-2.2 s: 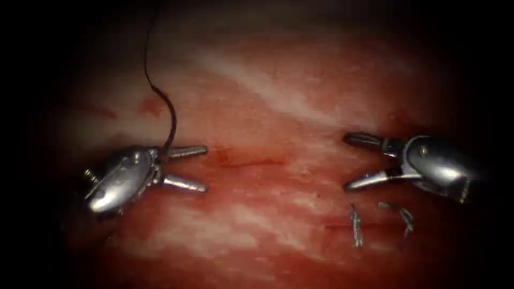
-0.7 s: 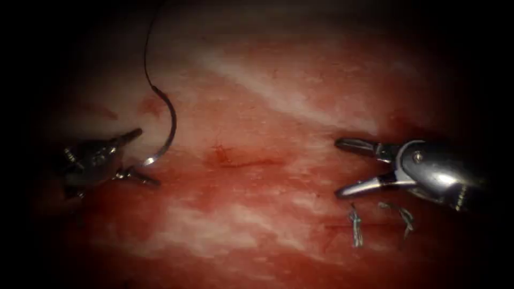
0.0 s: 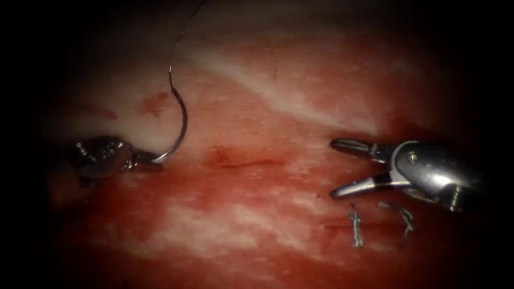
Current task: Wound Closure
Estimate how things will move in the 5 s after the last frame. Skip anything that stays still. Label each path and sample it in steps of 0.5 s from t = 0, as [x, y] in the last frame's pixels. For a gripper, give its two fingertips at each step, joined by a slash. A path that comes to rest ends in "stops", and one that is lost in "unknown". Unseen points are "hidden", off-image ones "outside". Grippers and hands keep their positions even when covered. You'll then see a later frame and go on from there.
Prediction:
curved suture needle: [180, 131] [202, 123] [235, 120] [239, 120] [239, 122] [238, 131] [235, 135] [232, 140] [230, 144] [230, 145] [234, 144]
left gripper: [161, 158]/[163, 168] [179, 157]/[181, 168] [210, 148]/[213, 159] [211, 146]/[214, 158] [212, 147]/[215, 159] [206, 134]/[214, 179] [203, 115]/[216, 181] [220, 115]/[227, 161] [233, 121]/[237, 155] [233, 144]/[237, 170] [237, 138]/[239, 156]
right gripper: [330, 144]/[331, 195] [280, 116]/[273, 161] [247, 68]/[237, 104] [240, 69]/[231, 101] [235, 77]/[225, 107] [227, 91]/[225, 101] [229, 98]/[229, 112] [230, 108]/[233, 125] [230, 115]/[234, 132] [226, 122]/[233, 139] [230, 105]/[234, 138]

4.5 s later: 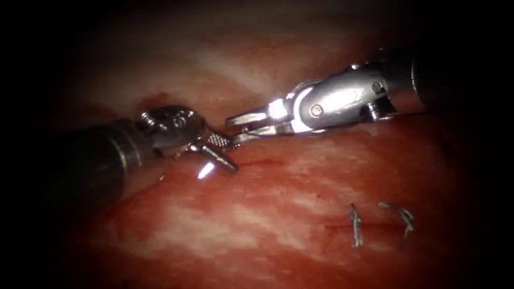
curved suture needle: [230, 145] [234, 144] [238, 143] [240, 140] [239, 136] [239, 137] [246, 122] [253, 107] [254, 110] [252, 117] [248, 128]
left gripper: [233, 144]/[237, 170] [237, 138]/[239, 156] [242, 131]/[241, 143] [248, 128]/[247, 136] [255, 128]/[256, 133] [252, 129]/[255, 135] [244, 144]/[250, 163] [235, 158]/[245, 190] [240, 168]/[250, 201] [248, 177]/[258, 208] [251, 180]/[260, 210]
right gripper: [226, 122]/[233, 139] [230, 105]/[234, 138] [234, 89]/[234, 138] [237, 82]/[233, 128] [239, 83]/[231, 113] [235, 92]/[227, 120] [237, 85]/[232, 108] [239, 78]/[238, 96] [238, 85]/[237, 101] [236, 96]/[234, 112] [232, 108]/[232, 123]

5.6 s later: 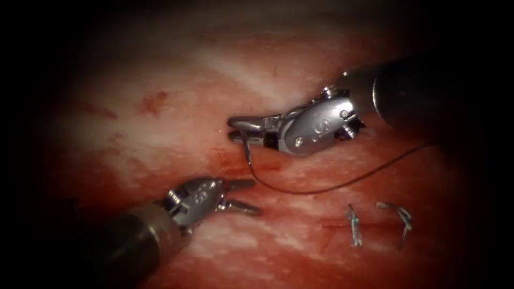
curved suture needle: [243, 141] [239, 157] [237, 165] [232, 173] [237, 177] [248, 175] [244, 172] [244, 182] [242, 184] [243, 184] [247, 185]
left gripper: [255, 183]/[262, 213] [251, 183]/[258, 212] [250, 183]/[256, 212] [248, 183]/[254, 212] [247, 183]/[253, 212] [247, 183]/[253, 213] [245, 184]/[251, 213] [244, 185]/[249, 215] [242, 187]/[248, 217] [236, 186]/[242, 215] [227, 183]/[233, 211]
right gripper: [228, 121]/[229, 136] [223, 138]/[224, 151] [223, 147]/[224, 160] [220, 156]/[220, 169] [226, 159]/[225, 173] [236, 157]/[235, 173] [233, 156]/[231, 170] [233, 163]/[232, 178] [231, 166]/[229, 181] [231, 168]/[229, 183] [234, 170]/[232, 185]

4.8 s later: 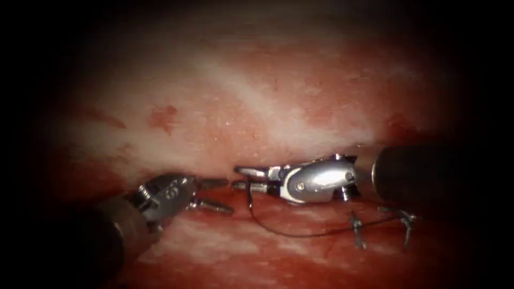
curved suture needle: [247, 185] [247, 185] [253, 200] [263, 191] [264, 179] [265, 170] [265, 166] [267, 162] [271, 154] [270, 150] [269, 145]
left gripper: [228, 182]/[234, 211] [226, 184]/[233, 212] [227, 185]/[234, 213] [241, 189]/[247, 218] [244, 193]/[251, 222] [246, 196]/[253, 226] [246, 196]/[252, 226] [246, 196]/[252, 226] [246, 196]/[252, 226] [249, 197]/[256, 226] [255, 197]/[262, 226]
right gripper: [234, 169]/[232, 185] [234, 170]/[232, 185] [239, 191]/[240, 198] [249, 178]/[250, 189] [249, 164]/[251, 177] [249, 152]/[252, 167] [248, 145]/[251, 160] [252, 137]/[252, 152] [257, 129]/[256, 145] [258, 125]/[256, 141] [259, 118]/[257, 134]

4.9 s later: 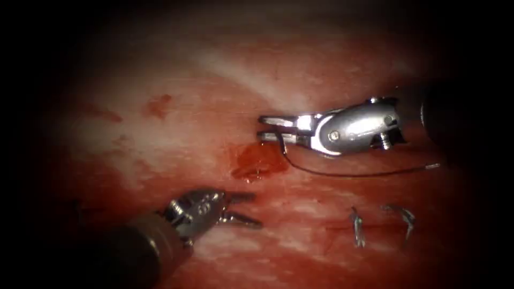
curved suture needle: [269, 146] [267, 142] [254, 150] [252, 171] [250, 178] [250, 180] [251, 182] [252, 195] [252, 189] [252, 183] [252, 182]
left gripper: [255, 197]/[262, 226] [254, 196]/[261, 226] [252, 196]/[259, 226] [251, 196]/[257, 225] [249, 195]/[256, 224] [249, 195]/[256, 224] [250, 196]/[257, 225] [250, 197]/[256, 226] [251, 201]/[255, 233] [251, 209]/[251, 245] [260, 197]/[260, 232]
right gripper: [259, 120]/[257, 135] [258, 112]/[256, 128] [236, 110]/[237, 125] [232, 139]/[234, 152] [233, 148]/[242, 179] [230, 147]/[238, 176] [227, 145]/[231, 165] [226, 157]/[228, 170] [239, 128]/[248, 165] [284, 105]/[297, 142] [286, 113]/[298, 150]

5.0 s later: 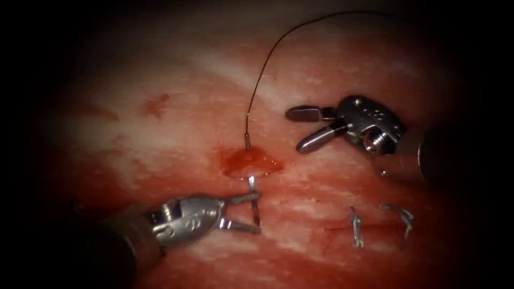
curved suture needle: [252, 181] [254, 191] [260, 208] [262, 200] [258, 170] [261, 172] [269, 181] [267, 185] [266, 191] [266, 187] [269, 183]
left gripper: [260, 196]/[260, 231] [270, 196]/[270, 220] [276, 214]/[277, 227] [280, 215]/[280, 230] [282, 195]/[282, 210] [287, 199]/[287, 213] [293, 208]/[292, 221] [288, 195]/[284, 237] [281, 177]/[274, 260] [261, 202]/[259, 225] [247, 183]/[247, 191]
right gripper: [286, 114]/[298, 150] [282, 127]/[294, 162] [276, 140]/[288, 176] [276, 151]/[287, 186] [282, 161]/[293, 195] [281, 160]/[290, 185] [268, 161]/[275, 174] [256, 164]/[262, 173] [250, 168]/[253, 174] [249, 154]/[251, 165] [254, 141]/[256, 154]

